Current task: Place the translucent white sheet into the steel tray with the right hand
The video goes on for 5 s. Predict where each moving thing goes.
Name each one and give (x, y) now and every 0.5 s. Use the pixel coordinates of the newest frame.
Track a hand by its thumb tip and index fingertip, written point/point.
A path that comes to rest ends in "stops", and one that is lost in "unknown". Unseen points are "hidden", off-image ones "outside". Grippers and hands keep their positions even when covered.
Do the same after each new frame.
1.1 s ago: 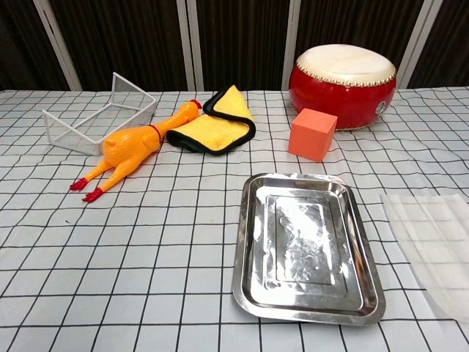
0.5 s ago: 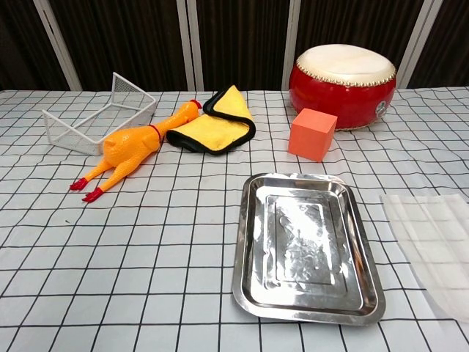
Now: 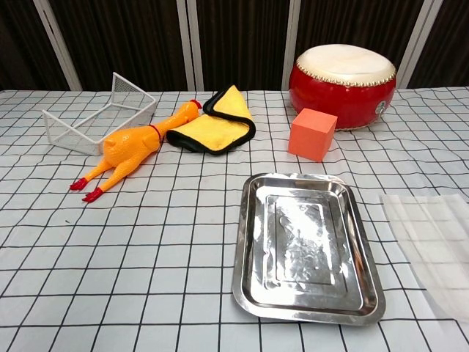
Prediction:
translucent white sheet: (445, 253) (445, 253) (444, 252) (438, 248) (430, 239) (409, 198) (352, 195) (314, 222) (306, 232) (307, 226) (308, 232)
right robot hand: outside outside outside outside outside (449, 165)/(451, 157) (404, 183)/(406, 175) (377, 219)/(377, 211) (379, 240)/(378, 233) (375, 240)/(369, 228) (375, 242)/(354, 214)

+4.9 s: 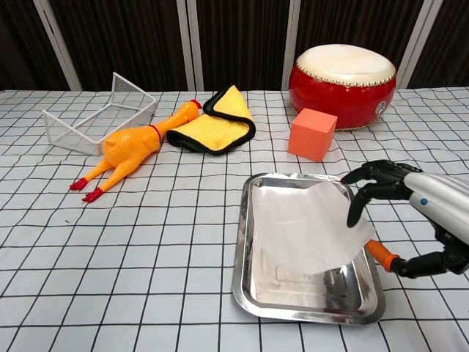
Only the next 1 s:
translucent white sheet: (308, 228) (307, 246) (307, 246)
right robot hand: (368, 243)/(350, 224) (402, 236)/(367, 174) (468, 219)/(440, 155)

